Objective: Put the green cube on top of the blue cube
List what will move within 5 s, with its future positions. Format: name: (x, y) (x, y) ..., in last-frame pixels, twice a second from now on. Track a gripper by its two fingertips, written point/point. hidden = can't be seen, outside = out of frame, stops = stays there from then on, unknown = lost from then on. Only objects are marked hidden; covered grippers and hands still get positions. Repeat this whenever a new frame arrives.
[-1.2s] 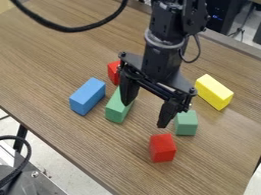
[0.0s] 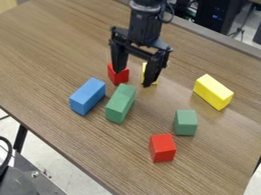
long green block: (120, 103) (120, 103) (120, 103) (122, 100) (110, 78) (91, 68) (84, 74) (81, 80) (73, 81) (74, 82) (75, 84)
black robot gripper: (118, 72)/(146, 86) (101, 93)/(133, 106) (104, 106)/(139, 115) (109, 106)/(132, 112) (99, 83)/(122, 90) (80, 72)/(101, 80) (73, 79)/(92, 88) (69, 84)/(89, 92) (61, 85)/(81, 93) (62, 86)/(82, 95) (63, 88)/(83, 96)

